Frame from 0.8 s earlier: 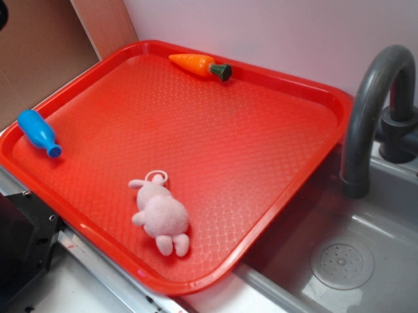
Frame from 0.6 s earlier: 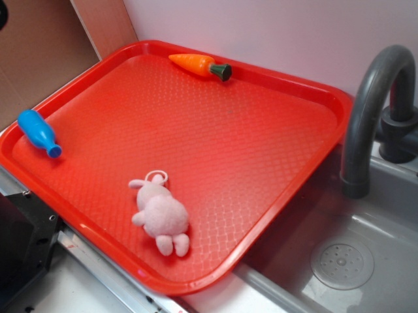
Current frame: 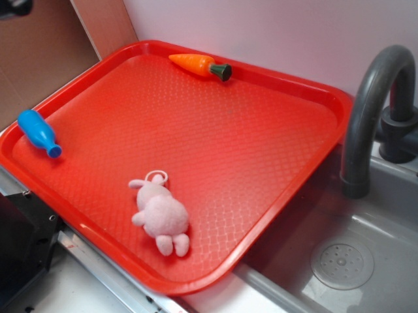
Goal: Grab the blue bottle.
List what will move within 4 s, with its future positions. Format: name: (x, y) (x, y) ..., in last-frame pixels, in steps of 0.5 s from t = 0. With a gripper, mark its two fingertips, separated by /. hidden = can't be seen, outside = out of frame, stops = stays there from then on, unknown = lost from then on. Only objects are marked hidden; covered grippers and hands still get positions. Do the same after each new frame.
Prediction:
blue plastic bottle: (39, 132) (39, 132) (39, 132) (39, 132) (39, 132) (44, 132) (49, 120) (51, 91) (43, 36)
robot's right gripper: outside/(24, 13) outside/(45, 36) (6, 91)/(51, 68) (11, 105)/(56, 87) (14, 126)/(58, 110) (26, 134)/(67, 119) (29, 136)/(64, 123) (38, 102)/(71, 88) (63, 38)/(99, 22)

